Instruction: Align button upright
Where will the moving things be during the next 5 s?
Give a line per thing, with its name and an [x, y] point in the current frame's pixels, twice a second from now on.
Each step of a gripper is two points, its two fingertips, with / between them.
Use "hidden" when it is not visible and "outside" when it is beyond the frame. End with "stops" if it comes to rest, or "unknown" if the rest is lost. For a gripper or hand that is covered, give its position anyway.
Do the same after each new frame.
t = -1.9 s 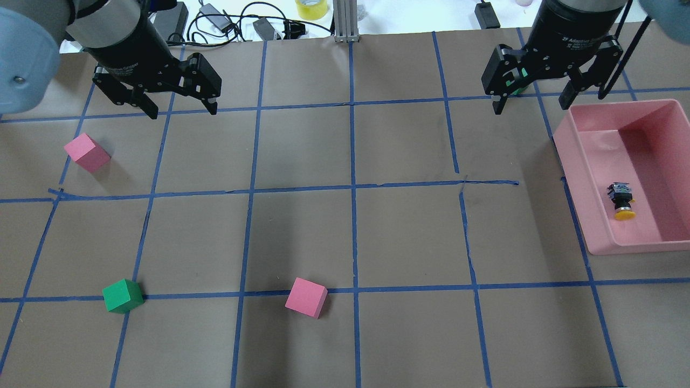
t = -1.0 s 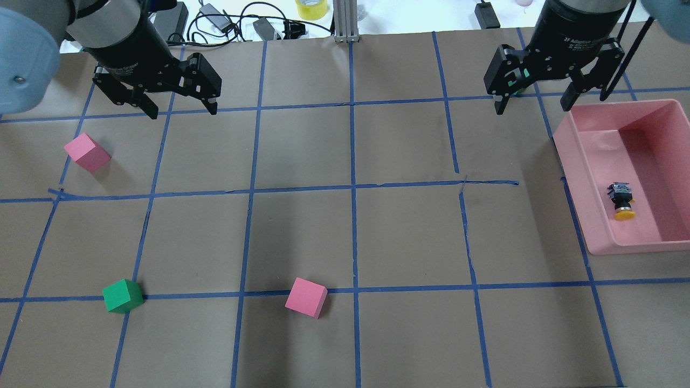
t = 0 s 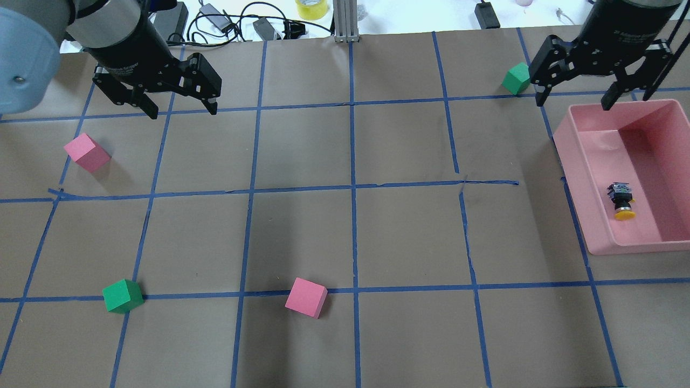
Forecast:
yellow-capped black push button: [621, 200] [621, 200] [621, 200] [621, 200] [621, 200] [621, 200] [621, 200] [621, 200] [616, 202] [625, 192] [647, 172]
robot's right gripper: [541, 102]/[602, 106] [574, 96]/[634, 100] [600, 111]/[654, 113] [611, 136]/[661, 142] [614, 157]/[660, 167] [606, 168]/[649, 181] [599, 173]/[641, 186] [595, 179]/[635, 192] [601, 187]/[621, 193] [611, 178]/[629, 183] [633, 153]/[654, 159]

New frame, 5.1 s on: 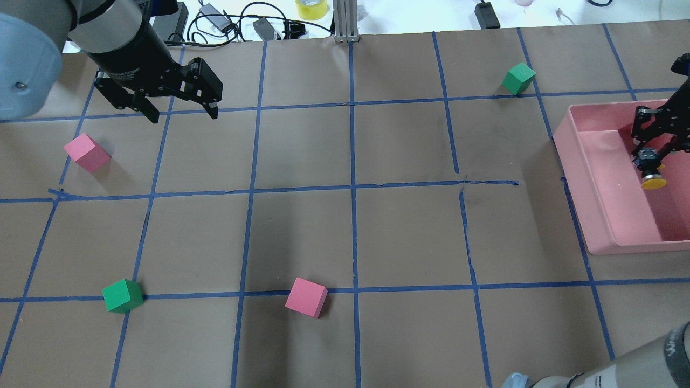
yellow-capped black push button: [650, 169] [645, 141] [574, 121] [487, 121] [416, 129] [381, 132] [362, 136] [346, 141] [340, 148] [340, 155] [342, 160]
robot's right gripper: [636, 150]/[657, 156] [635, 123]/[657, 128] [557, 101]/[577, 105] [476, 105]/[494, 109] [404, 115]/[420, 119] [372, 117]/[388, 122] [349, 116]/[365, 122] [336, 123]/[351, 129] [329, 134]/[345, 138] [332, 141]/[348, 145] [328, 140]/[355, 146]

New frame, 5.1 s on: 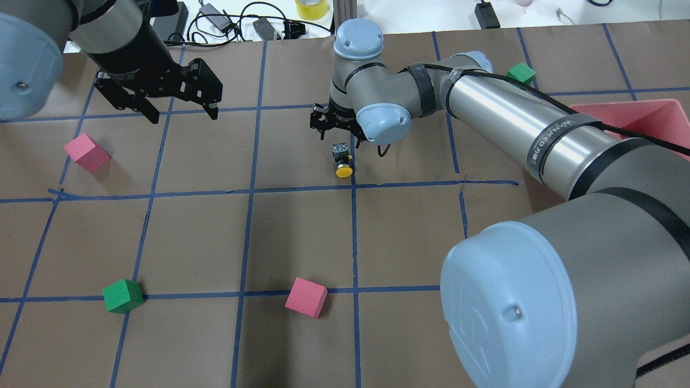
robot's left gripper: [161, 119]/[215, 115] [164, 120]/[218, 115] [213, 131]/[261, 128] [271, 155]/[313, 154] [303, 162]/[342, 163] [317, 177]/[354, 172] [329, 177]/[363, 172] [334, 172]/[364, 168] [337, 165]/[366, 162] [336, 164]/[364, 162] [339, 162]/[354, 161]
robot's right gripper: [326, 137]/[356, 145] [332, 118]/[371, 121] [399, 104]/[442, 105] [473, 96]/[522, 100] [487, 94]/[537, 98] [499, 95]/[551, 96] [495, 111]/[549, 111] [487, 132]/[541, 128] stops

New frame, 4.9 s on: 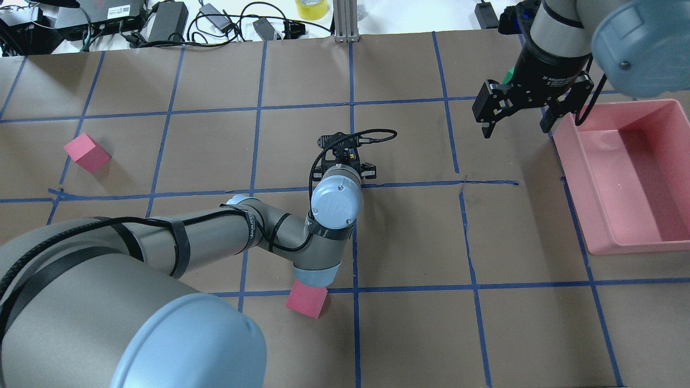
yellow-capped black push button: hidden hidden [351, 151] [350, 155] [349, 161] [349, 163] [349, 164] [352, 171] [349, 169] stops
robot's left gripper: [339, 162]/[355, 162] [339, 153]/[354, 152] [340, 149]/[357, 148] [344, 161]/[360, 156] [353, 169]/[367, 159] [348, 163]/[361, 152] [348, 167]/[359, 156] [350, 175]/[362, 163] [348, 172]/[360, 161] [345, 173]/[357, 162] [336, 177]/[361, 152]

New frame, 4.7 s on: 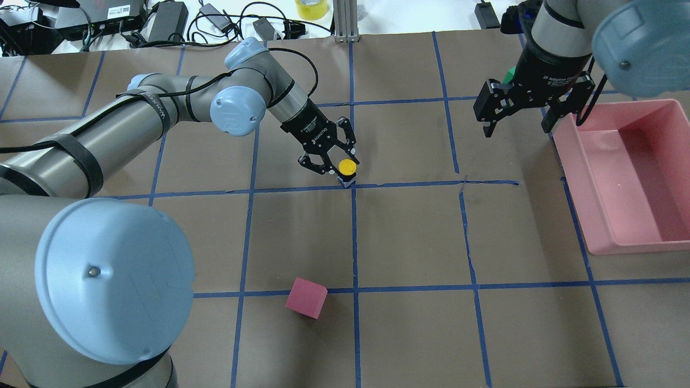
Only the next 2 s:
robot's left gripper: [345, 174]/[357, 162] [331, 173]/[359, 146] [294, 147]/[331, 127] [221, 126]/[271, 123] [156, 112]/[207, 113]

